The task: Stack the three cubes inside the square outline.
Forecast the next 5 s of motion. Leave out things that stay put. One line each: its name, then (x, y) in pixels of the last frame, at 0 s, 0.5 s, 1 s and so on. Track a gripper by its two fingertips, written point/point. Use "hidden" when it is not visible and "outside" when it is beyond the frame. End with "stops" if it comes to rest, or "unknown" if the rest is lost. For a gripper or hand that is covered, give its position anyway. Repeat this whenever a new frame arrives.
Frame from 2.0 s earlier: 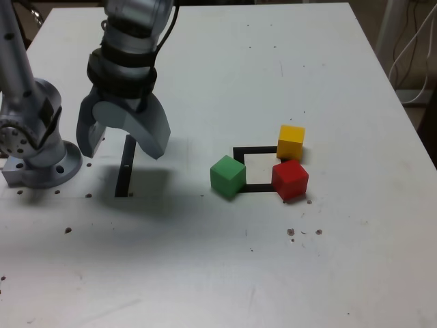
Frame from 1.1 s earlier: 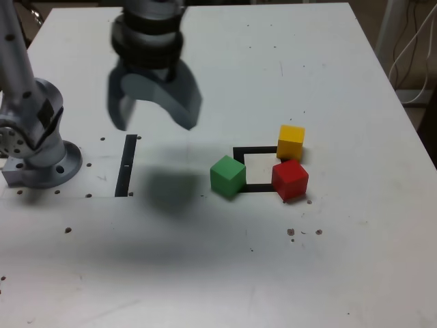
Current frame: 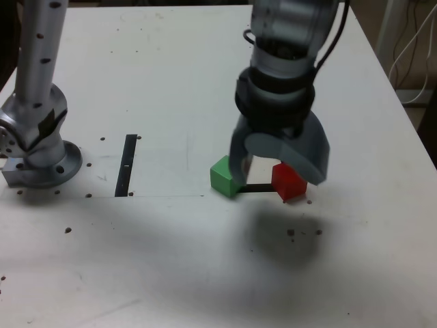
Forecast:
red cube: (290, 180) (290, 180) (288, 179) (282, 178) (281, 173) (274, 167) (266, 163) stops
green cube: (228, 176) (228, 176) (228, 176) (228, 176) (228, 176) (225, 175) (216, 173) (216, 173) (210, 172) stops
gripper: (315, 191)/(248, 172) (316, 198)/(254, 180) (314, 212)/(260, 194) (301, 206)/(264, 193) (284, 196)/(266, 190) (273, 185)/(255, 179) (269, 183)/(250, 177) (294, 192)/(247, 177) (300, 179)/(242, 161) (317, 130)/(257, 109) (314, 142)/(266, 120)

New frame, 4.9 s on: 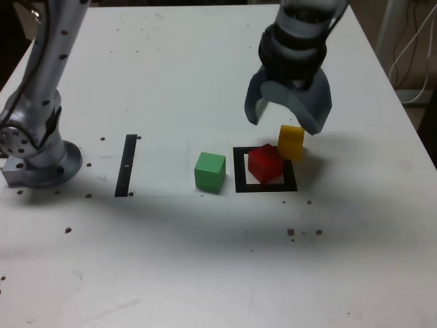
yellow cube: (291, 143) (291, 143) (291, 143) (283, 139) (284, 128) (273, 120) (260, 125) (262, 142) (263, 144) (268, 146) (268, 146)
gripper: (314, 140)/(265, 117) (322, 158)/(276, 137) (294, 153)/(272, 142) (289, 149)/(274, 141) (287, 137)/(277, 132) (274, 112)/(263, 108) (260, 140)/(248, 136) (267, 151)/(252, 145) (274, 156)/(253, 148) (297, 165)/(254, 149) (307, 165)/(248, 142)

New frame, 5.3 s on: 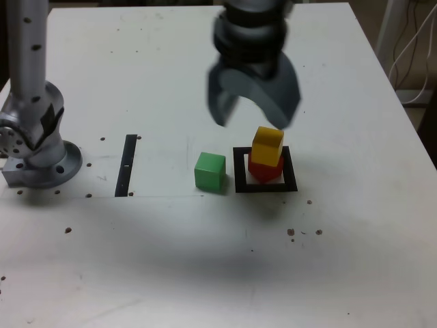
green cube: (210, 172) (210, 172) (210, 172) (210, 171) (207, 169) (205, 160) (199, 126) (218, 115) (243, 111) (263, 110) (266, 115)
gripper: (295, 138)/(233, 117) (223, 163)/(170, 127) (220, 189)/(170, 151) (218, 202)/(174, 166) (218, 200)/(181, 171) (201, 177)/(189, 169) (192, 148)/(185, 145) (212, 94)/(205, 91) (242, 113)/(235, 110) (260, 130)/(253, 128) (264, 141)/(255, 137)

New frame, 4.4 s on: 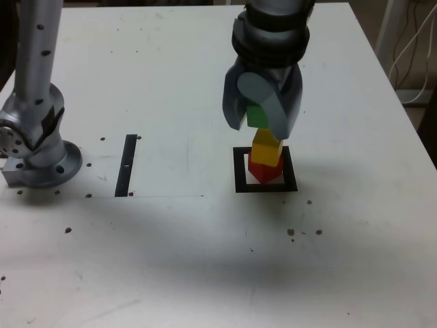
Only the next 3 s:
green cube: (263, 109) (265, 114) (268, 120) (270, 123) (272, 125) stops
gripper: (257, 127)/(250, 124) (261, 137)/(254, 134) (304, 162)/(251, 139) (309, 150)/(247, 124) (299, 150)/(238, 122) (259, 129)/(197, 103) (204, 138)/(144, 112)

